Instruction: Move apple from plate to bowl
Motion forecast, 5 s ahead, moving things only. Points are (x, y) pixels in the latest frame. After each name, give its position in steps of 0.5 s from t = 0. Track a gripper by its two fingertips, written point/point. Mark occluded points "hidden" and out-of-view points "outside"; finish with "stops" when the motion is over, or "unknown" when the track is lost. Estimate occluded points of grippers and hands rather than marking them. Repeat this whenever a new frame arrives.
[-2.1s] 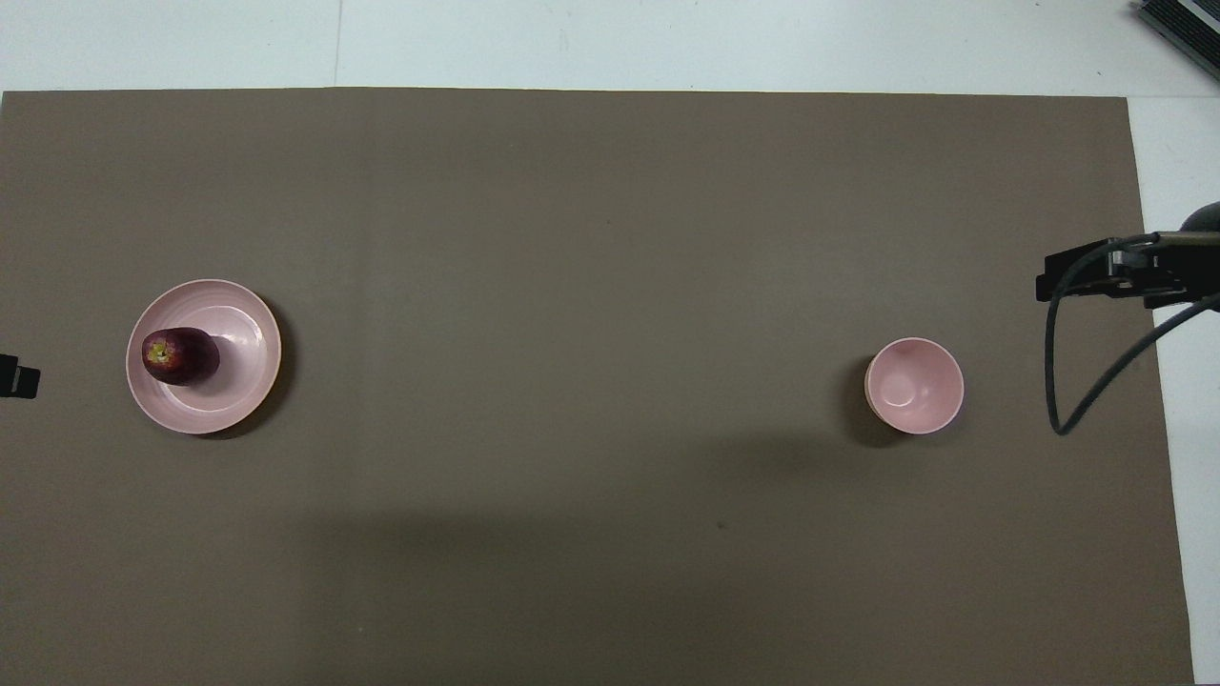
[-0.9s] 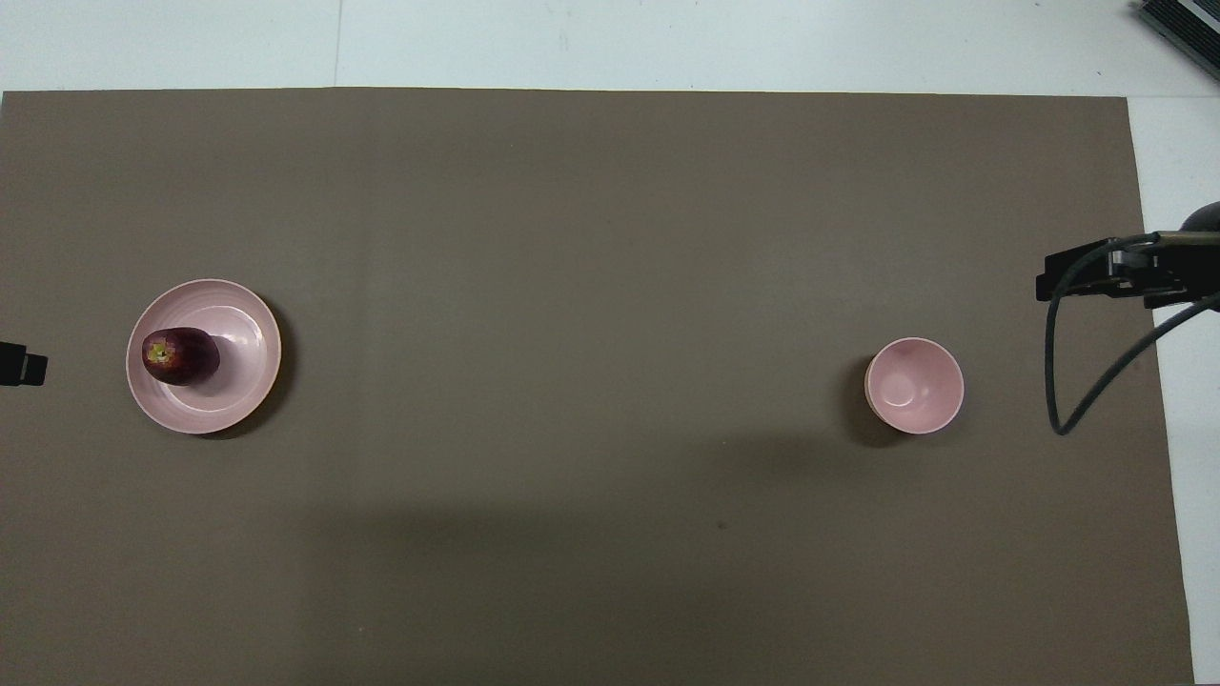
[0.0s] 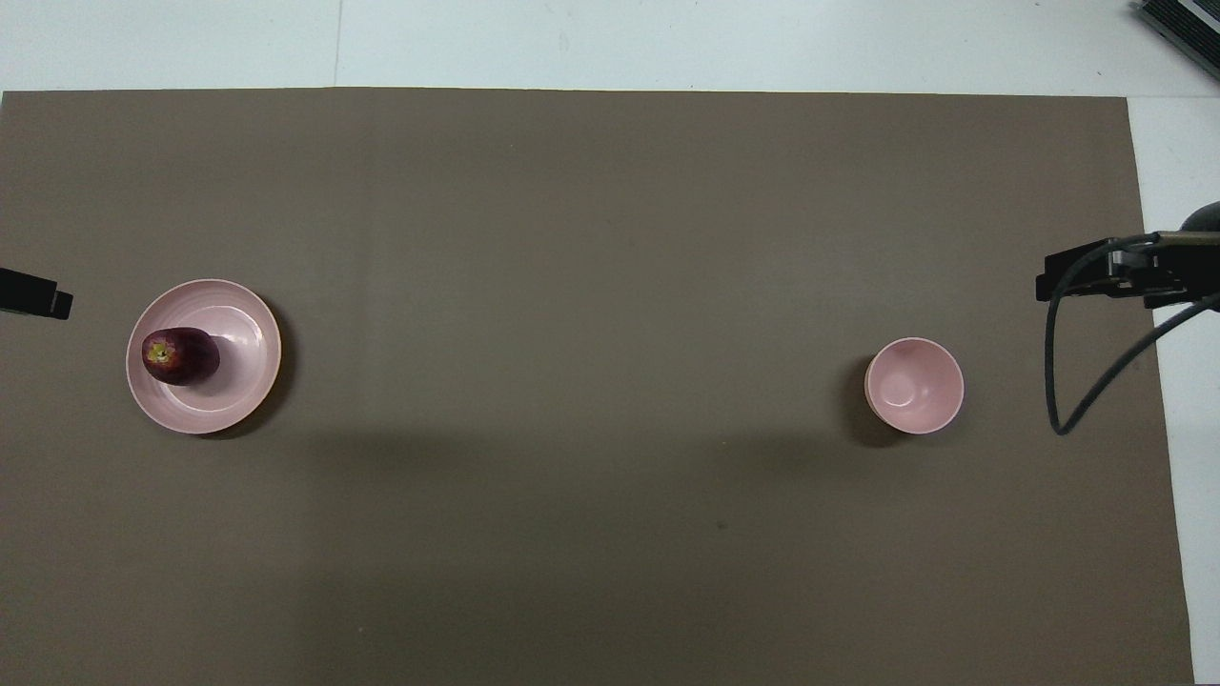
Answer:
dark red apple: (181, 356) (181, 356) (181, 356) (181, 356) (180, 353) (183, 340) (234, 323) (377, 328) (430, 327) (504, 323) (538, 330)
robot's left gripper: (57, 308)/outside (90, 289)/outside (153, 325)/(74, 310) (200, 350)/(129, 337) (203, 351)/(141, 342) (196, 335)/(147, 327) (255, 313)/(207, 310) (405, 314)/(366, 321) (491, 305)/(457, 319) (541, 309)/(504, 324) (563, 316)/(525, 330)
robot's right gripper: (1146, 295)/(1044, 289) (1146, 295)/(1044, 289) (1146, 295)/(1044, 289) (1146, 295)/(1044, 289) (1146, 295)/(1044, 289) (1146, 294)/(1044, 288) (1028, 338)/(936, 331) (853, 383)/(777, 346) (701, 388)/(653, 312) (615, 383)/(591, 293) (577, 379)/(561, 289)

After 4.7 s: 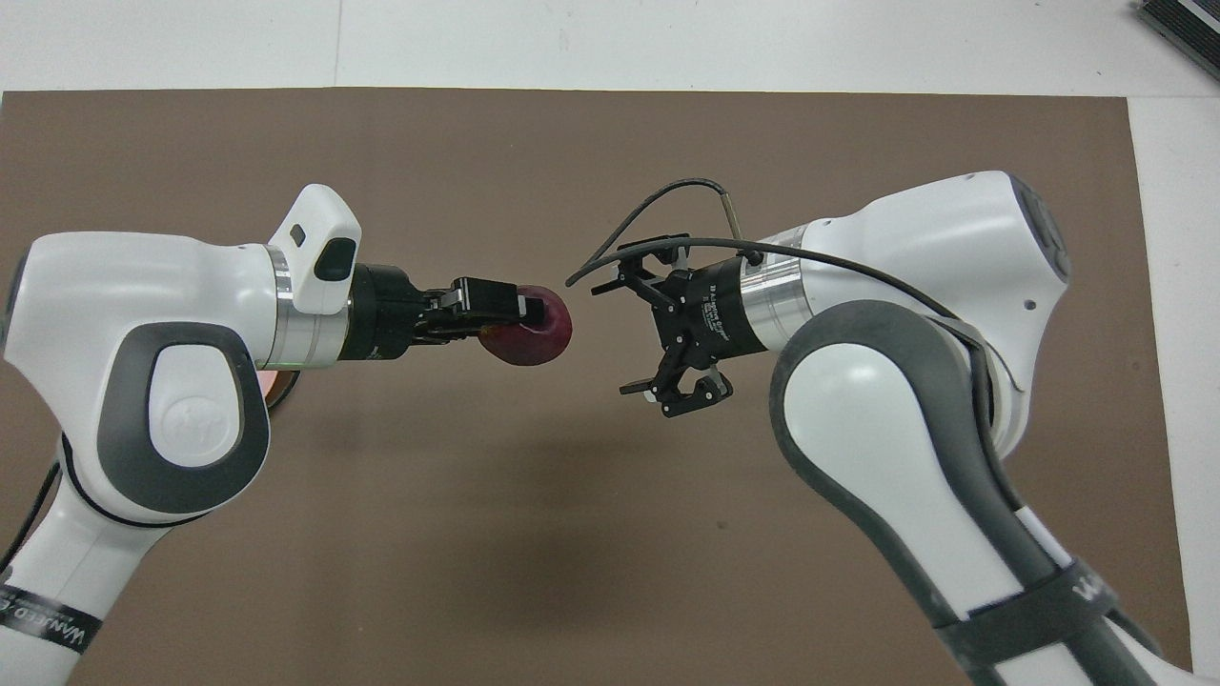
dark red apple: (524, 326) (548, 333) (551, 332) (633, 308) (728, 319) (835, 343) (907, 374) (918, 386) (911, 387) stops
robot's left gripper: (551, 312)/(514, 326) (562, 314)/(524, 329) (566, 312)/(525, 328) (553, 298)/(497, 322) (448, 308)/(377, 311) (359, 319)/(271, 301) (244, 294)/(138, 282) (138, 310)/(21, 300) (127, 315)/(10, 304) (116, 315)/outside (114, 315)/outside
robot's right gripper: (586, 381)/(568, 290) (567, 367)/(555, 297) (570, 363)/(558, 296) (655, 330)/(635, 266) (751, 333)/(708, 286) (883, 340)/(831, 313) (949, 370)/(899, 353) (947, 381)/(899, 366) (999, 338)/(925, 323) (1034, 292)/(946, 286) (1124, 317)/(1020, 315)

